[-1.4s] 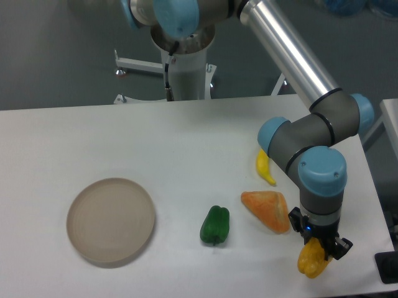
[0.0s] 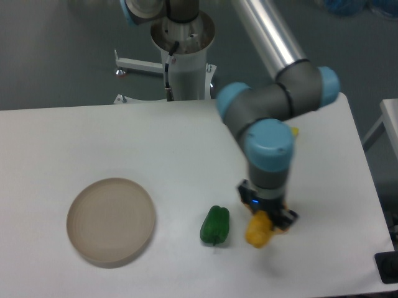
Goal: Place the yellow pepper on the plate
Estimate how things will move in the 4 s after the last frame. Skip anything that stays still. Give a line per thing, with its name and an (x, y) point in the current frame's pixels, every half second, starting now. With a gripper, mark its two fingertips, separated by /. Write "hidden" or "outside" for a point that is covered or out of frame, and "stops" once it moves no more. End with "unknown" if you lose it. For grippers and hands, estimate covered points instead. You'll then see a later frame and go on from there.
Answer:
yellow pepper: (260, 228) (208, 221) (156, 214) (115, 210) (109, 216) stops
gripper: (276, 224)/(264, 216) (195, 196)/(184, 189) (140, 194)/(128, 190) (121, 203)/(108, 199) (117, 210)/(104, 206) (116, 210)/(103, 206) (126, 212)/(96, 202) (140, 211)/(108, 200) (197, 212)/(165, 198)

